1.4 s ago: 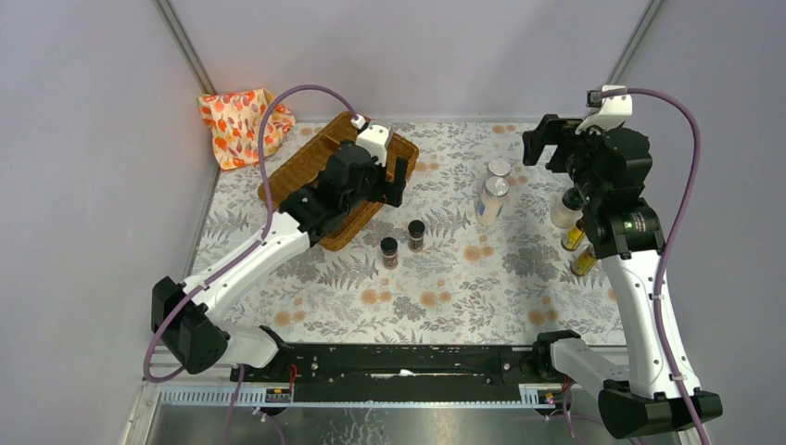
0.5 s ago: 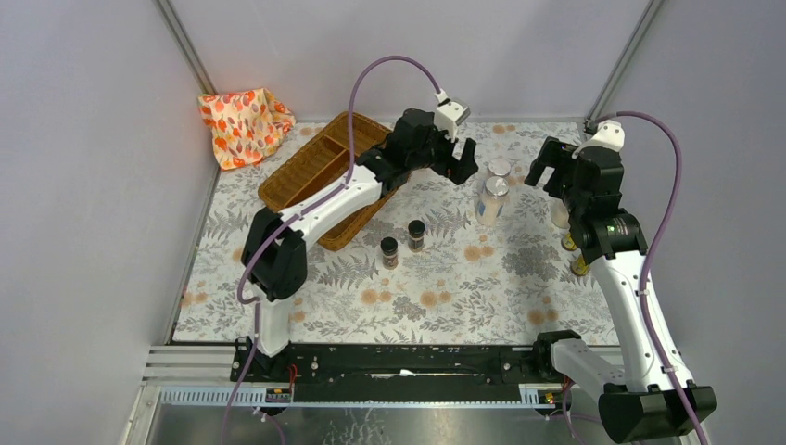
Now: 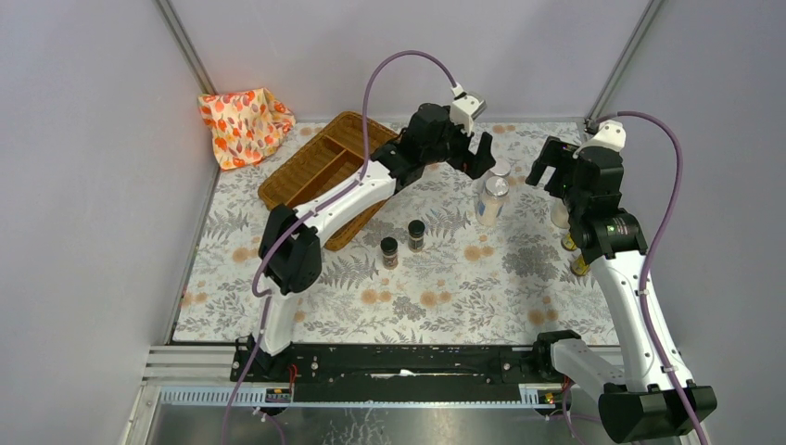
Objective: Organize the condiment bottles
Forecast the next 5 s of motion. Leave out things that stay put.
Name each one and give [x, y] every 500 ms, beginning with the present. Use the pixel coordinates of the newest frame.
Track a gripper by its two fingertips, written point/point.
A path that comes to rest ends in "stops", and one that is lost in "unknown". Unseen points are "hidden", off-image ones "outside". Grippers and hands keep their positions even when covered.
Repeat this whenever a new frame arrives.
robot's left gripper: [470, 141]/[496, 160] [478, 149]/[505, 167] [498, 153]/[526, 171] [487, 159]/[517, 175] [479, 165]/[510, 181] [486, 176]/[517, 193] [482, 182]/[513, 198] [483, 179]/[515, 194] [486, 182]/[511, 194] [488, 182]/[508, 192] [473, 183]/[493, 192]
robot's right gripper: [536, 162]/[575, 174] [539, 169]/[578, 182] [542, 174]/[580, 189] [541, 177]/[578, 192] stops

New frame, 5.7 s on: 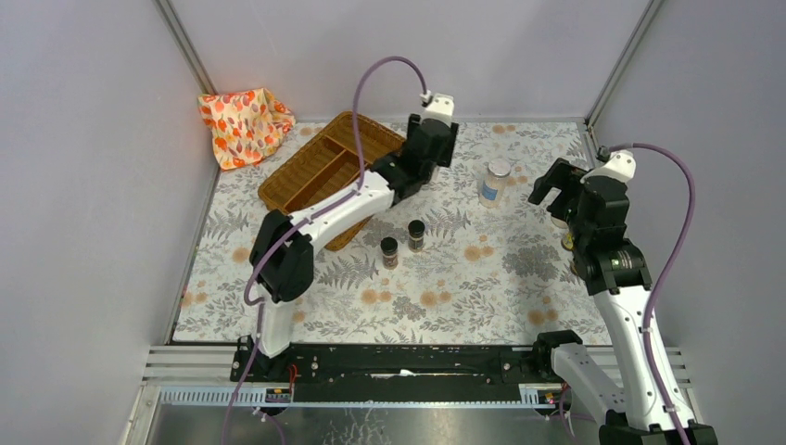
silver-lidded jar with blue label: [429, 161] [381, 129] [376, 141] hidden hidden hidden hidden hidden hidden hidden hidden
robot's left gripper: [421, 137]/[444, 142] [370, 106]/[392, 106] [365, 118]/[385, 118] [346, 103]/[366, 99] [341, 107]/[360, 103] [337, 107]/[356, 101] [337, 102]/[357, 95] [340, 102]/[359, 95] [340, 108]/[360, 101] stops
robot's right gripper: [538, 179]/[575, 194] [528, 174]/[564, 188] [521, 175]/[558, 187] [512, 178]/[549, 186] [511, 180]/[549, 187] [510, 180]/[548, 186] stops

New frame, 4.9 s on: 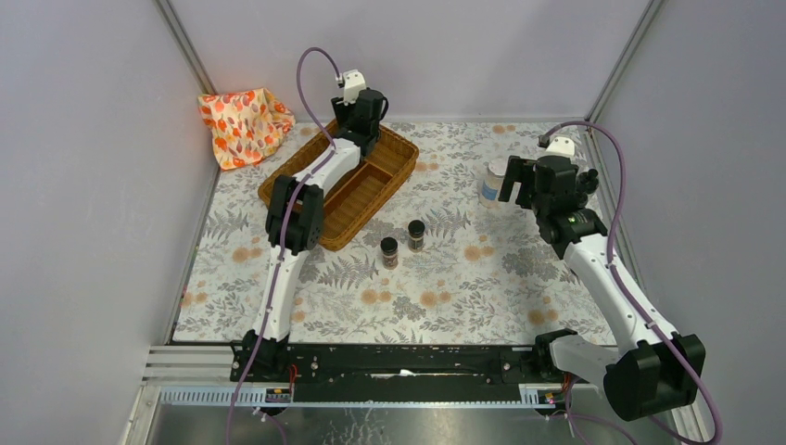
silver-lidded jar with blue label: [495, 182] [495, 182] [495, 182] [495, 182] [495, 182] [495, 182] [495, 182] [495, 182] [494, 183] [485, 156] [448, 130]
robot's left gripper: [339, 114]/[358, 107] [335, 114]/[362, 103] [335, 120]/[364, 108] [335, 105]/[366, 92] [356, 103]/[393, 92] [351, 137]/[392, 134] [347, 158]/[388, 159] [348, 163]/[388, 165] [347, 164]/[388, 167] [344, 164]/[385, 166] [325, 162]/[368, 161]
robot's right gripper: [506, 183]/[543, 189] [506, 183]/[543, 189] [506, 183]/[544, 189] [506, 183]/[544, 188] [494, 173]/[529, 179] [486, 173]/[521, 178] [485, 176]/[519, 178] [482, 171]/[515, 172] [485, 168]/[508, 168] [485, 151]/[508, 151] [436, 104]/[458, 101]

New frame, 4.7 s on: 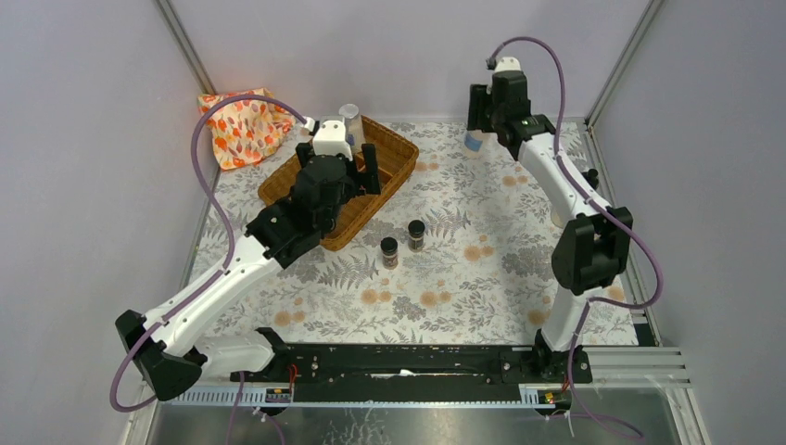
silver-lidded jar with blue label: [478, 133] [422, 128] [390, 136] [385, 139] stops
robot's left gripper: [335, 163]/[377, 163] [319, 163]/[362, 162] [319, 169]/[362, 170] [337, 182]/[377, 187] [347, 193]/[386, 201] [348, 198]/[387, 207] [347, 199]/[386, 208] [347, 198]/[385, 207] [350, 194]/[388, 204] [367, 201]/[403, 214] [374, 203]/[409, 218]
robot's right gripper: [470, 117]/[493, 116] [413, 110]/[434, 106] [381, 120]/[400, 114] [376, 125]/[393, 116] [373, 131]/[389, 121] [372, 132]/[388, 121] [366, 132]/[388, 116] [366, 131]/[390, 114] [422, 71]/[462, 61] [546, 123]/[587, 134] [592, 157]/[627, 178]

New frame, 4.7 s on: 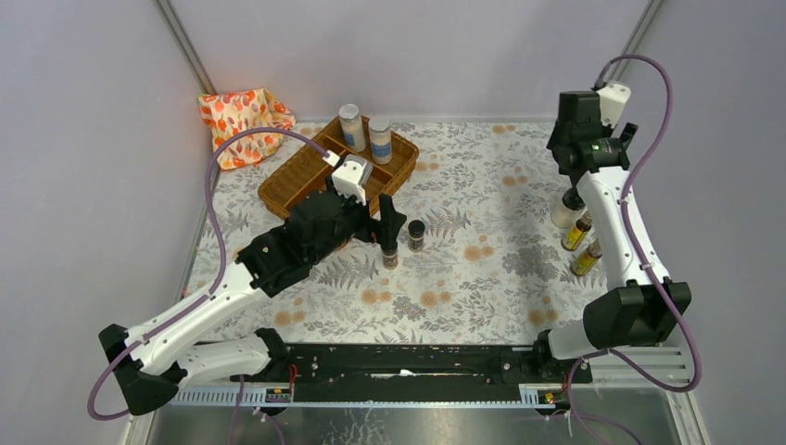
clear bottle with black cap: hidden hidden [580, 192] [580, 192] [580, 192] [580, 192] [580, 192] [580, 192] [580, 192] [577, 185] [577, 174]
robot's right gripper: [572, 142]/[611, 159] [585, 160]/[617, 181] [570, 168]/[601, 188] [573, 168]/[601, 188] [574, 170]/[598, 189] [575, 172]/[597, 189] [579, 173]/[598, 188] [581, 173]/[597, 187] [580, 172]/[596, 185] [578, 165]/[594, 177] [581, 161]/[581, 161]

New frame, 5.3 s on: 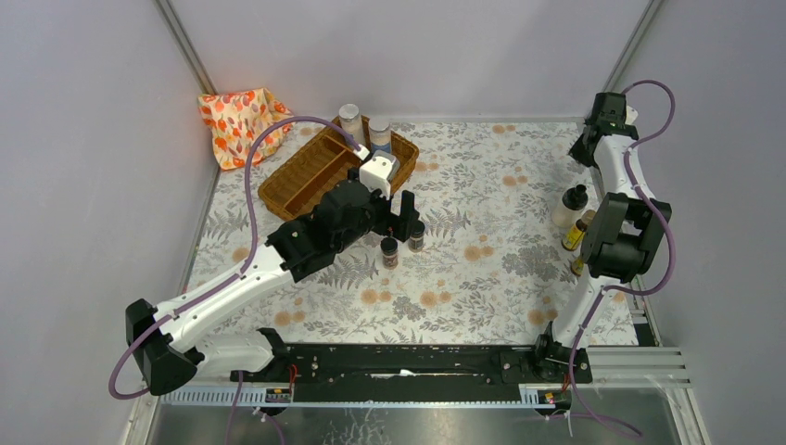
robot's left gripper: [385, 198]/[420, 215] [387, 194]/[422, 211] [400, 182]/[436, 199] [403, 179]/[439, 197] [399, 186]/[433, 203] [405, 191]/[438, 209] [411, 191]/[443, 208] stops
robot's right gripper: [580, 161]/[580, 161] [579, 147]/[597, 160] [585, 159]/[605, 178] [597, 157]/[620, 175] [605, 163]/[631, 177] [604, 157]/[632, 169] [598, 160]/[626, 172] [599, 161]/[628, 173] stops

